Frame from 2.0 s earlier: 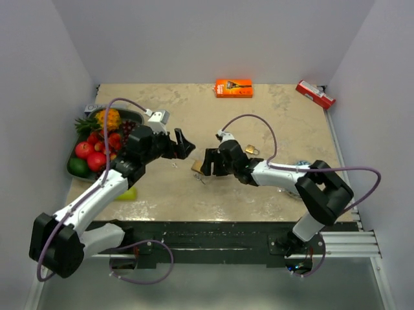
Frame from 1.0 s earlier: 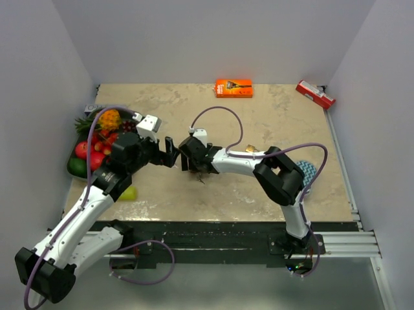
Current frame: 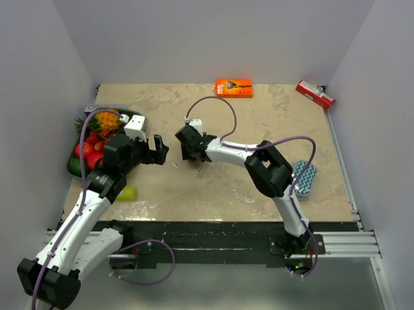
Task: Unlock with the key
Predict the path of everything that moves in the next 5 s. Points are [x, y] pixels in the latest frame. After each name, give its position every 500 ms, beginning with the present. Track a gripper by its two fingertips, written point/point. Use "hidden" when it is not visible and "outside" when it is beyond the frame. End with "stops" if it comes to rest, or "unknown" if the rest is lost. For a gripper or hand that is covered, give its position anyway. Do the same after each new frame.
bunch of silver keys: [199, 168] [193, 150] [190, 146] [190, 146] [190, 146] hidden hidden hidden hidden hidden hidden
robot's right gripper: [189, 154]/[200, 152] [182, 134]/[194, 134] [177, 135]/[195, 133] [229, 132]/[248, 135] [240, 149]/[255, 150] [199, 155]/[215, 151] [174, 167]/[185, 161] [172, 168]/[180, 163] [173, 165]/[178, 162] [174, 163]/[176, 162] [190, 167]/[192, 166]

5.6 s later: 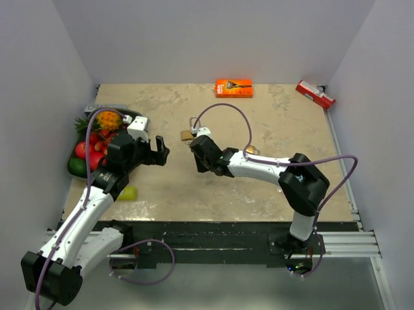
small silver key: hidden hidden hidden [213, 174] [213, 173] [210, 166] [208, 158] [207, 155] [208, 156] [206, 173] [203, 198]
robot's left gripper: [146, 145]/[168, 150] [149, 147]/[171, 152] [150, 148]/[172, 152] [150, 148]/[172, 152] [152, 148]/[173, 153] [167, 147]/[183, 156] [191, 154]/[202, 165] [206, 157]/[212, 165] [210, 158]/[210, 158] [209, 171]/[209, 171] [201, 203]/[201, 203]
robot's right gripper: [199, 164]/[201, 164] [210, 170]/[214, 169] [212, 171]/[225, 168] [215, 170]/[221, 167] [216, 168]/[216, 168] [212, 163]/[212, 163] [210, 151]/[210, 151] [209, 151]/[209, 151] [210, 152]/[210, 152] [211, 158]/[218, 156] [207, 190]/[211, 185]

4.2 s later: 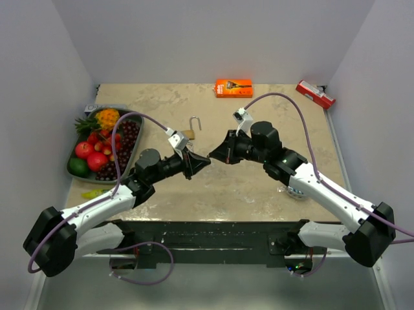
small silver key: [208, 157] [204, 187] [202, 201] [201, 203] [201, 203] [201, 203] [222, 170] [258, 141] [261, 139] stops
robot's left gripper: [210, 160]/[210, 160] [205, 193]/[205, 193] [200, 206]/[200, 207] [199, 207]/[199, 207] [199, 206]/[199, 206] [199, 206]/[199, 206] [192, 177]/[204, 189] [222, 141]/[236, 151] [240, 137]/[252, 146] [249, 138]/[258, 147] [248, 153]/[256, 163]
robot's right gripper: [211, 154]/[211, 154] [212, 168]/[219, 162] [201, 196]/[203, 192] [199, 197]/[200, 195] [200, 199]/[201, 198] [200, 198]/[200, 198] [221, 169]/[221, 169] [263, 137]/[263, 137] stops

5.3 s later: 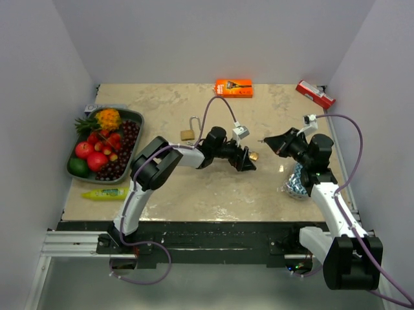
small brass padlock: [253, 156] hidden hidden hidden hidden hidden hidden hidden hidden [211, 170] [211, 170]
small silver key: [261, 141] [261, 143] [264, 143] [266, 144] [266, 145] [266, 146] [264, 149] [253, 156] [240, 162] [234, 163] [233, 161]
robot's left gripper: [248, 158]/[256, 168] [247, 152]/[260, 157] [248, 152]/[264, 158] [249, 152]/[262, 157] [252, 151]/[260, 155] [249, 153]/[258, 157] [248, 155]/[255, 159] [220, 158]/[227, 159] [216, 151]/[224, 151] [205, 165]/[213, 164] [205, 153]/[222, 155]
robot's right gripper: [265, 139]/[265, 139] [265, 141]/[265, 141] [267, 142]/[267, 142] [269, 144]/[269, 144] [269, 144]/[269, 144] [269, 145]/[269, 145] [269, 146]/[269, 146] [259, 155]/[259, 155] [238, 162]/[238, 162] stops

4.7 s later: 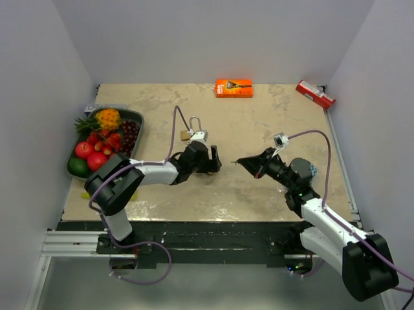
small silver key: [234, 162] [232, 160] [232, 158] [232, 160] [231, 162] [223, 184] [217, 196] [214, 202] stops
robot's left gripper: [204, 163]/[220, 163] [207, 140]/[222, 148] [227, 156]/[230, 166] [229, 159]/[230, 162] [229, 160]/[229, 160] [221, 179]/[221, 179] [212, 196]/[212, 197] stops
robot's right gripper: [238, 160]/[238, 160] [236, 158]/[236, 158] [235, 155]/[235, 155] [235, 157]/[235, 157] [234, 159]/[234, 158] [232, 173]/[235, 166] [221, 191]/[222, 186] [212, 200]/[212, 198] stops

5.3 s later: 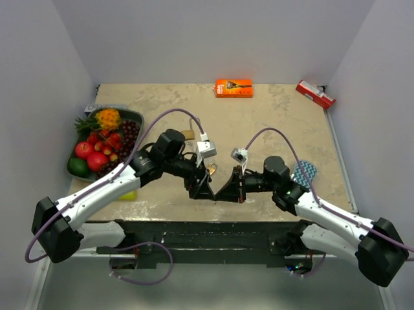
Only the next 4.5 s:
small brass padlock: [211, 170] [211, 170] hidden hidden hidden hidden hidden [212, 161] stops
small silver key: [215, 201] [235, 167] [237, 167] [237, 168] [236, 168] [229, 169] [220, 170] [211, 171] stops
robot's left gripper: [211, 180]/[215, 197] [199, 163]/[213, 173] [203, 162]/[217, 173] [204, 165]/[214, 173] [210, 168]/[215, 171] [209, 162]/[215, 162] stops
robot's right gripper: [214, 198]/[214, 198] [236, 167]/[236, 167] [238, 167]/[238, 167] [237, 169]/[237, 169] [239, 169]/[239, 169] [213, 188]/[213, 188] [209, 178]/[209, 178] [211, 174]/[211, 174] [212, 173]/[212, 173] [209, 171]/[209, 171]

